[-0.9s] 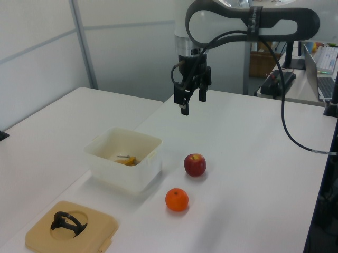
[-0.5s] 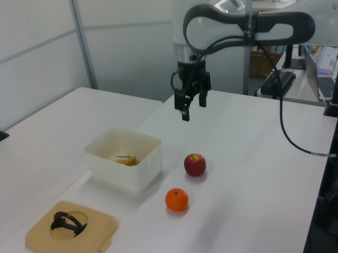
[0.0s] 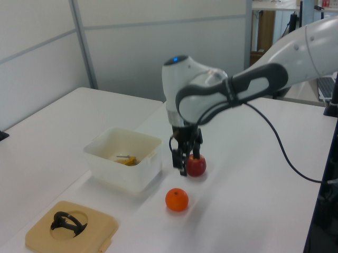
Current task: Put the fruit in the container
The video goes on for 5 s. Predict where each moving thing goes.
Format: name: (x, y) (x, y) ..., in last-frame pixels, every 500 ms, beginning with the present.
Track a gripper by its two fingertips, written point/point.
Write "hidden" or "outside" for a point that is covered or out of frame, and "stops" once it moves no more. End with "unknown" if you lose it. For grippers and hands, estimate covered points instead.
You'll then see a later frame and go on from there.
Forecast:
orange: (177, 200) (176, 201) (173, 199) (160, 155) (132, 146) (133, 161) (129, 161) stops
red apple: (195, 165) (195, 165) (195, 165) (195, 165) (195, 165) (195, 165) (195, 165) (195, 165) (196, 164) (199, 160) (195, 151)
gripper: (196, 157)/(184, 173) (182, 193)/(174, 211) (174, 195)/(166, 210) (160, 152)/(150, 165) (134, 141)/(121, 152) (134, 144)/(119, 158) (160, 140)/(146, 156) (191, 148)/(184, 164) (198, 155)/(193, 172) (203, 150)/(197, 166) (202, 144)/(196, 160)

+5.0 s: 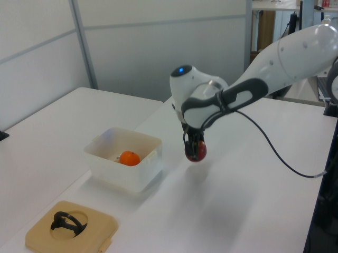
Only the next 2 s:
red apple: (195, 151) (159, 134) (135, 134) (137, 148) (148, 154)
gripper: (202, 144)/(196, 160) (176, 105)/(164, 118) (141, 134)/(125, 144) (145, 141)/(127, 152) (171, 117)/(154, 131)

